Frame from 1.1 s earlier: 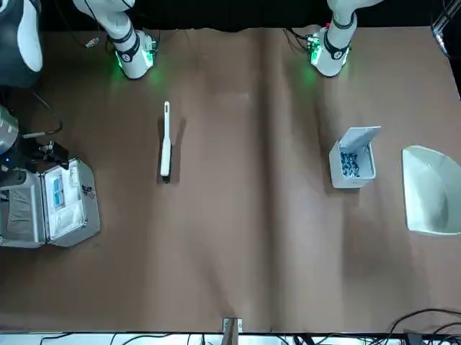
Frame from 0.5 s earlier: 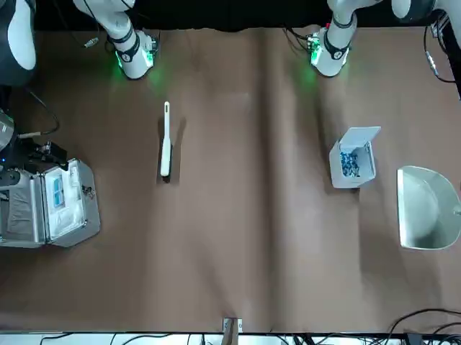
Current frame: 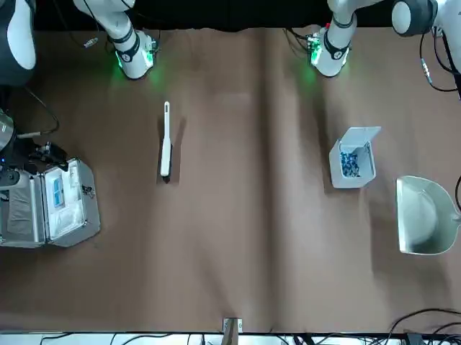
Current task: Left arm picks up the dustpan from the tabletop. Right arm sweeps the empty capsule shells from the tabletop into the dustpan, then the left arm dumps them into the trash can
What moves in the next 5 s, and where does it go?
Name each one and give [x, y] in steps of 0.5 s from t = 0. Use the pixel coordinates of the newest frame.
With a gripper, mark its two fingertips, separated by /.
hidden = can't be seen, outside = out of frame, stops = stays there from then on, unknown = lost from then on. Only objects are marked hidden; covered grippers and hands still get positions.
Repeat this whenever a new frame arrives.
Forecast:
pale green dustpan: [431, 216] [425, 210] [419, 203] [416, 196] stops
right gripper: outside outside [457, 201]/[457, 211] [453, 193]/[453, 203] [452, 190]/[453, 203] [452, 185]/[457, 209] [446, 189]/[452, 210] [437, 197]/[442, 210] [428, 204]/[432, 209] [396, 189]/[399, 194] [387, 162]/[390, 168]

